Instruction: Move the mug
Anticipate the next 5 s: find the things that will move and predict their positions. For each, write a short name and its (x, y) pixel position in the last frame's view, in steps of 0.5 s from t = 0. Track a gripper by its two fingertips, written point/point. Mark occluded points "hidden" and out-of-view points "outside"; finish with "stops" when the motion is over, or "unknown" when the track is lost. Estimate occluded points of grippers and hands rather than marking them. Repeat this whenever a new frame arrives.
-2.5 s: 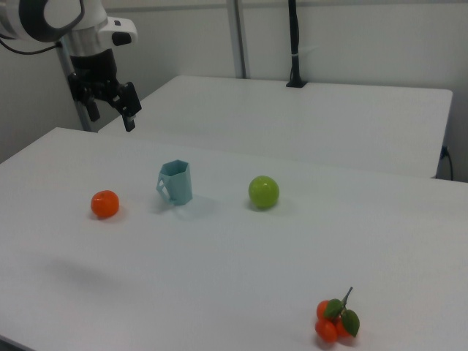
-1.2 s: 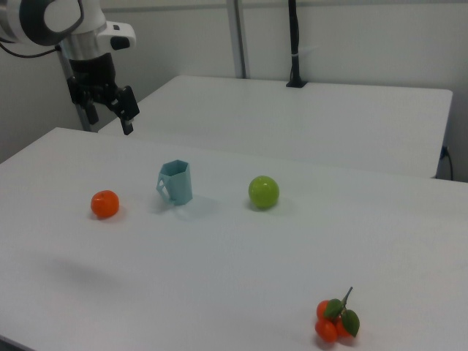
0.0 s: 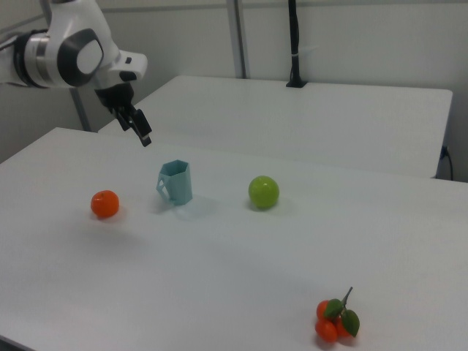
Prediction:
light blue hexagonal mug: (175, 183) (175, 183) (175, 183) (175, 183) (175, 183) (177, 182) (180, 179) (179, 174) (176, 158) (172, 143) (158, 155)
gripper: (148, 145)/(129, 131) (159, 167)/(141, 154) (164, 183)/(145, 172) (169, 194)/(150, 185) (174, 200)/(157, 192) (170, 200)/(163, 197) (170, 199)/(165, 197) (170, 196)/(165, 193) (169, 176)/(164, 174) (160, 160)/(155, 158) (145, 157)/(138, 155)

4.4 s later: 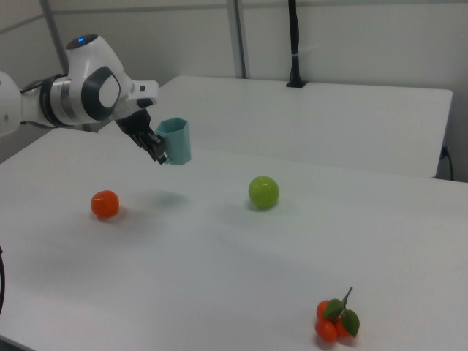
light blue hexagonal mug: (174, 141) (160, 153) (150, 171) (156, 212) (160, 239) (162, 245) (162, 248) stops
gripper: (163, 161)/(157, 159) (147, 156)/(140, 154) (139, 189)/(131, 188) (145, 237)/(137, 235) (150, 260)/(142, 257) (154, 266)/(145, 263) (155, 269)/(142, 266) (160, 271)/(134, 264) (159, 227)/(128, 218) (143, 160)/(113, 149) (128, 144)/(100, 133)

